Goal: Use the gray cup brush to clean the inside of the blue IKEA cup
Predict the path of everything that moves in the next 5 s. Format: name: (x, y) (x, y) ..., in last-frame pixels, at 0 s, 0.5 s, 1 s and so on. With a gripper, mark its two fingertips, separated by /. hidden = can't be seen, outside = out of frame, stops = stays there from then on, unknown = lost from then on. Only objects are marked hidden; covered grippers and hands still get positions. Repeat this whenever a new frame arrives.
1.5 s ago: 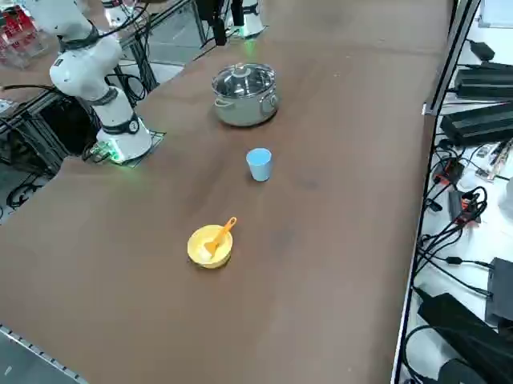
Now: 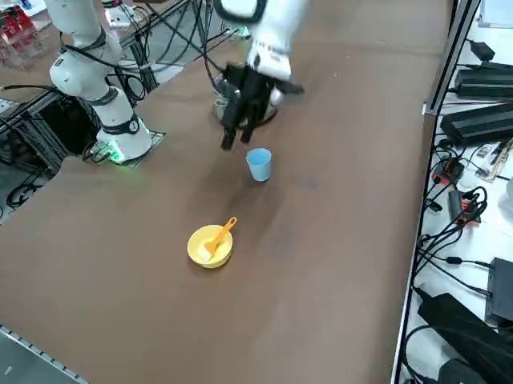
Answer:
orange brush with white bristles: (216, 240) (216, 240) (216, 240) (216, 240) (216, 240) (216, 240) (216, 240) (216, 241) (217, 237) (225, 218) (232, 200)
gripper: (225, 150)/(244, 145) (223, 185)/(239, 184) (223, 202)/(238, 203) (228, 210)/(242, 212) (227, 217)/(240, 218) (226, 223)/(238, 225) (227, 226)/(238, 227) (229, 227)/(233, 228) (226, 226)/(227, 226) (232, 221)/(233, 221) (240, 196)/(241, 196)

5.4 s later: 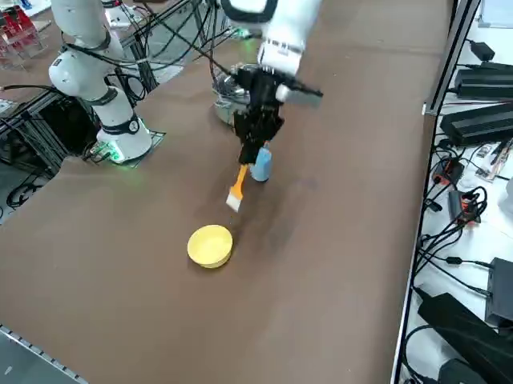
orange brush with white bristles: (238, 186) (251, 164) (263, 143) (271, 128) (265, 136) (260, 143) (259, 149) (259, 154) stops
gripper: (246, 164)/(247, 164) (263, 121)/(264, 120) (274, 99)/(275, 99) (273, 113)/(274, 112) (264, 122)/(264, 121) (261, 129)/(262, 129) (257, 137)/(258, 137) (258, 144)/(259, 144) (263, 145)/(264, 144) (266, 141)/(267, 140) (258, 141)/(259, 141)

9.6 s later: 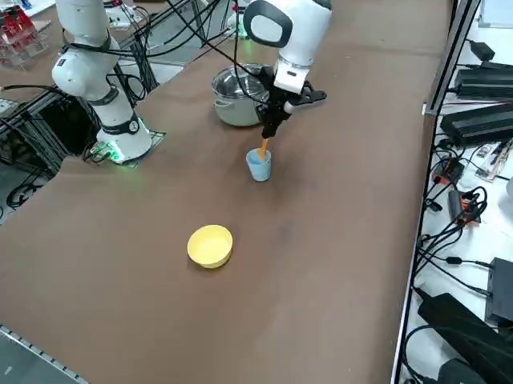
orange brush with white bristles: (263, 150) (257, 153) (252, 156) (259, 153) (266, 150) (263, 143) (251, 134) (231, 168) (220, 201) (214, 222) (209, 231)
gripper: (267, 136)/(268, 136) (259, 138)/(260, 138) (256, 144)/(257, 144) (266, 140)/(267, 140) (272, 136)/(272, 135) (272, 125)/(273, 124) (258, 114)/(259, 114) (239, 137)/(240, 137) (229, 183)/(230, 183) (222, 201)/(223, 201) (215, 209)/(216, 209)

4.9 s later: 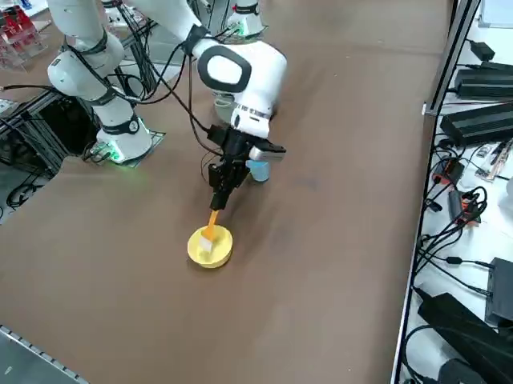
orange brush with white bristles: (209, 230) (208, 233) (207, 237) (208, 239) (211, 239) (214, 238) stops
gripper: (217, 208)/(217, 208) (213, 212)/(214, 212) (215, 217)/(215, 217) (215, 220)/(216, 220) (214, 224)/(216, 224) (210, 222)/(225, 222) (213, 218)/(233, 218) (230, 206)/(250, 202) (237, 184)/(258, 176) (243, 139)/(265, 126) (245, 97)/(268, 79)

